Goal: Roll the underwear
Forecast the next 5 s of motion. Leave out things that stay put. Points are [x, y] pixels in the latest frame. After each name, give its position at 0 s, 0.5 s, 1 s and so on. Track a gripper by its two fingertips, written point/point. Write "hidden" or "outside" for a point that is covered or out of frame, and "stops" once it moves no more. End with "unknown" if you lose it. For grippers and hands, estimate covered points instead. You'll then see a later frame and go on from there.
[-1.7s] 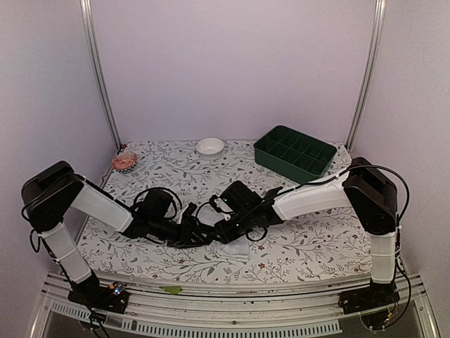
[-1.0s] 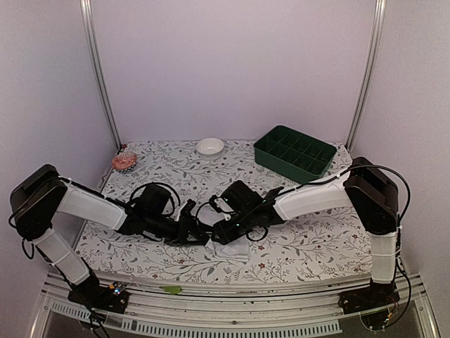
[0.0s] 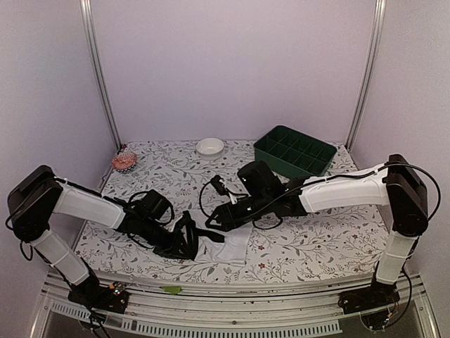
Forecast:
robot's left gripper: [189, 257]/[192, 257] [183, 257]/[190, 256] [171, 247]/[179, 246] [170, 247]/[180, 245] [176, 250]/[183, 249] [180, 202]/[186, 213] [184, 233]/[183, 248] [187, 232]/[186, 248] [187, 250]/[184, 263] [191, 257]/[189, 265] [197, 258]/[196, 259]
robot's right gripper: [207, 225]/[216, 221] [218, 239]/[225, 237] [202, 241]/[202, 241] [198, 251]/[204, 249] [237, 258]/[245, 259] [235, 243]/[244, 238] [231, 270]/[234, 259] [237, 269]/[239, 259] [235, 267]/[235, 267] [240, 267]/[240, 267] [244, 266]/[244, 266]

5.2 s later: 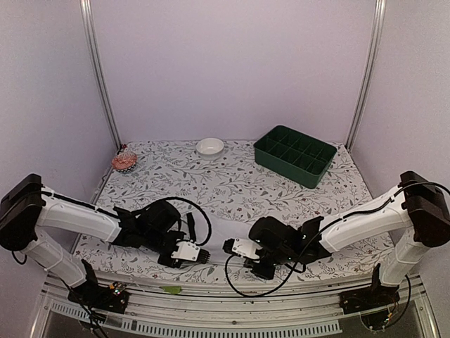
white underwear with black waistband: [219, 240] [218, 243] [219, 240] [219, 236] [219, 234] [219, 233] [220, 233] [220, 234] [219, 232] [219, 228] [218, 228]
robot's left gripper: [195, 259]/[195, 260] [194, 261]/[194, 261] [196, 240]/[196, 240] [201, 227]/[201, 227] [202, 221]/[202, 223] [195, 209]/[196, 221] [203, 218]/[203, 226] [204, 223]/[204, 227] [206, 220]/[206, 220] [209, 210]/[209, 210] [206, 216]/[206, 216]
robot's right gripper: [245, 265]/[246, 264] [245, 265]/[245, 265] [247, 248]/[247, 248] [245, 232]/[245, 232] [248, 230]/[248, 230] [251, 222]/[256, 216] [246, 219]/[250, 215] [250, 218]/[254, 215] [252, 218]/[256, 215] [254, 219]/[258, 215] [238, 222]/[244, 217]

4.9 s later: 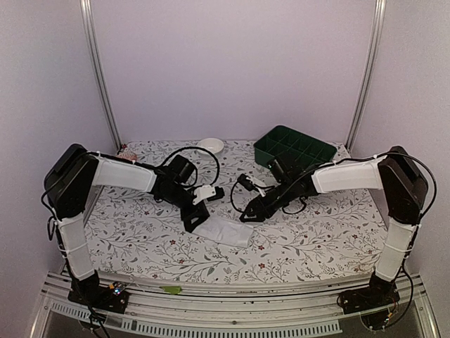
robot's left gripper: [207, 215]/[207, 215] [205, 213]/[205, 213] [187, 184]/[200, 201] [172, 163]/[190, 167] [171, 179]/[184, 179] [170, 188]/[182, 188] [165, 206]/[175, 204] [175, 229]/[176, 229] [184, 237]/[185, 237] [202, 223]/[203, 224] [202, 221]/[209, 222]
robot's right gripper: [242, 219]/[247, 215] [240, 227]/[244, 225] [241, 229]/[242, 229] [239, 221]/[248, 219] [228, 200]/[241, 201] [203, 235]/[216, 241] [206, 219]/[219, 227] [236, 211]/[246, 211] [240, 225]/[240, 225] [239, 241]/[239, 241] [235, 256]/[240, 254]

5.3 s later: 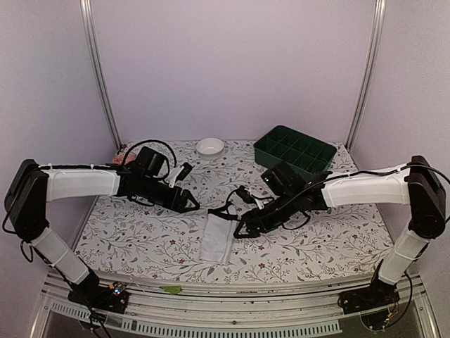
white underwear with black waistband: [218, 236] [218, 236] [222, 237] [222, 237] [222, 237] [223, 237] [223, 240] [223, 246] [222, 244] stops
robot's left gripper: [187, 205]/[199, 208] [185, 242]/[193, 246] [200, 251]/[207, 256] [194, 239]/[200, 253] [211, 253]/[212, 268] [219, 257]/[218, 267] [220, 268]/[220, 268] [221, 264]/[221, 264] [221, 264]/[221, 264] [220, 263]/[220, 263] [211, 244]/[210, 254]
robot's right gripper: [235, 236]/[248, 232] [237, 218]/[255, 216] [256, 184]/[266, 189] [221, 222]/[224, 223] [223, 252]/[224, 253] [224, 253]/[224, 253] [237, 245]/[242, 244] [246, 259]/[252, 244] [226, 272]/[228, 251] [226, 276]/[226, 261] [222, 270]/[222, 269]

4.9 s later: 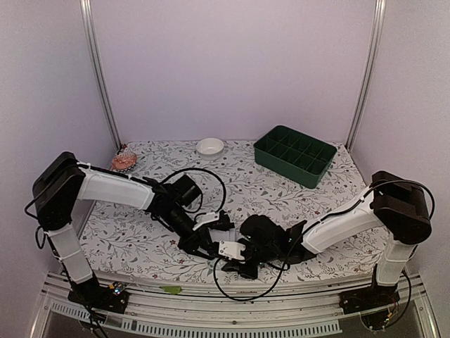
robot's left gripper: [213, 251]/[213, 258] [190, 227]/[192, 245] [196, 258]/[193, 275] [203, 257]/[203, 272] [209, 262]/[208, 264] [207, 260]/[206, 262] [210, 261]/[209, 262] [209, 260]/[209, 261] [208, 260]/[208, 261] [192, 218]/[192, 230] [192, 240]/[192, 256]
robot's right gripper: [223, 269]/[223, 268] [220, 269]/[221, 268] [216, 266]/[216, 267] [216, 265]/[216, 265] [217, 263]/[219, 264] [241, 236]/[246, 235] [229, 269]/[231, 253] [216, 270]/[217, 253] [216, 261]/[216, 259] [213, 263]/[214, 261] [216, 260]/[217, 260]

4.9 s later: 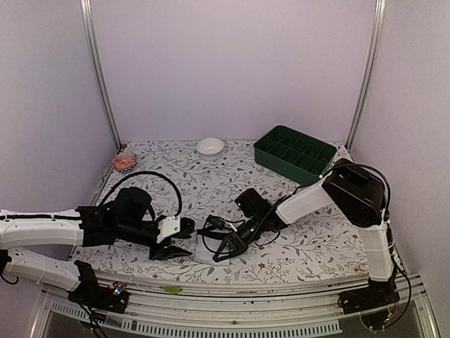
white underwear with black waistband: [212, 244] [212, 244] [213, 245] [216, 248] [217, 249] [218, 250] [218, 253] stops
robot's left gripper: [190, 238]/[190, 254] [203, 252]/[202, 267] [208, 255]/[207, 257] [214, 256]/[214, 258] [215, 256]/[215, 257] [214, 259]/[214, 260] [212, 253]/[210, 259] [190, 227]/[191, 244] [204, 252]/[202, 270] [210, 257]/[210, 263] [209, 262]/[208, 265]
robot's right gripper: [216, 260]/[216, 260] [215, 258]/[215, 258] [216, 256]/[217, 257] [238, 230]/[243, 228] [227, 258]/[231, 247] [218, 265]/[219, 253] [218, 263]/[218, 261] [218, 260]/[218, 260] [219, 259]/[219, 259] [219, 259]/[219, 260] [233, 236]/[237, 235]

